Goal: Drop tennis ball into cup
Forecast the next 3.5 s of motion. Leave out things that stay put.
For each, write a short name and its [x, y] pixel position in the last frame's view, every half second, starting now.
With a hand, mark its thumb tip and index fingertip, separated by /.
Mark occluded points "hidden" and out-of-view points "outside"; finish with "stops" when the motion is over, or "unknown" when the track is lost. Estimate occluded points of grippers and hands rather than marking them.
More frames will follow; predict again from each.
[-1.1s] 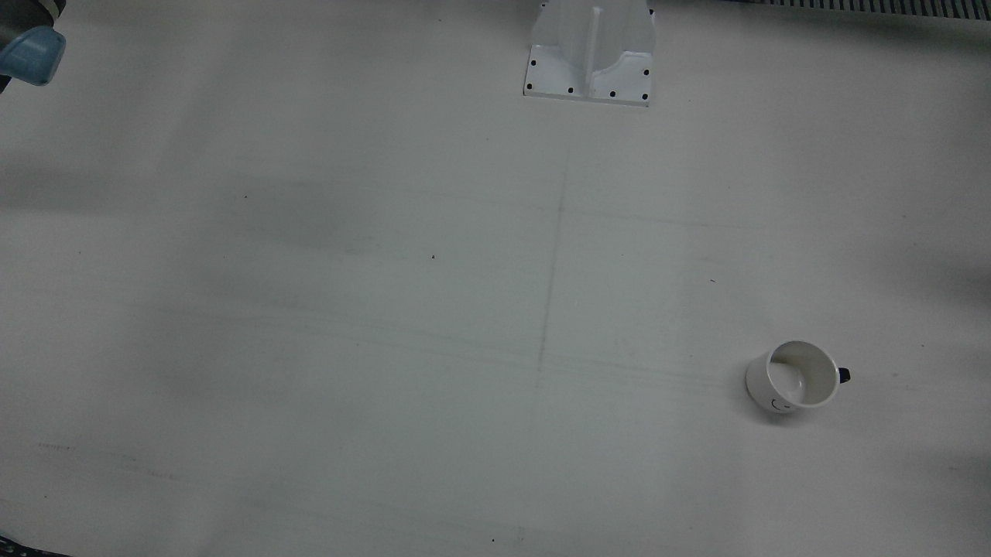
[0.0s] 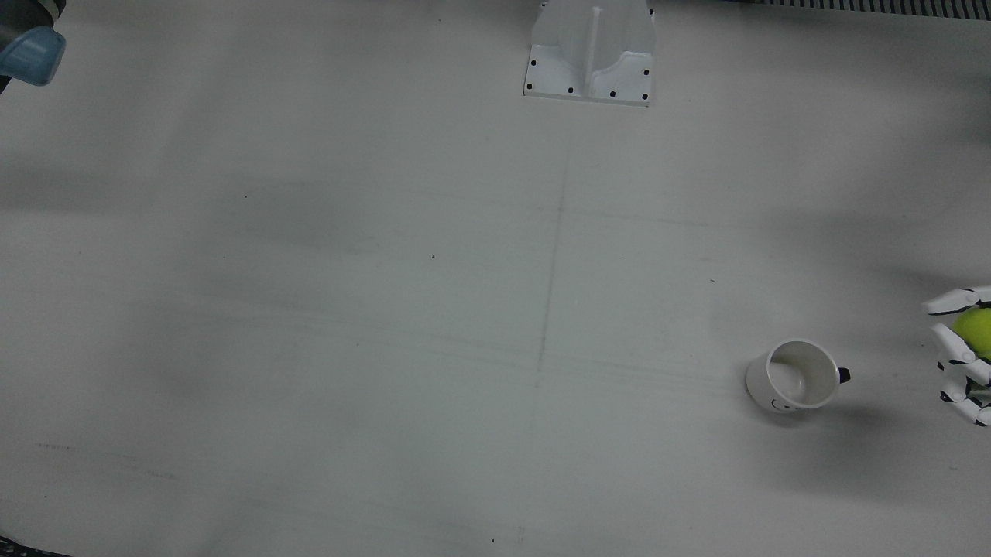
yellow tennis ball: [989, 337] [940, 328] [921, 326] [901, 324] [846, 352] [793, 381] stops
robot hand: [924, 308]/[934, 325] [875, 294]/[880, 311] [859, 292]/[856, 316] [843, 289]/[833, 322] [844, 292]/[835, 367] [845, 296]/[839, 412] outside outside

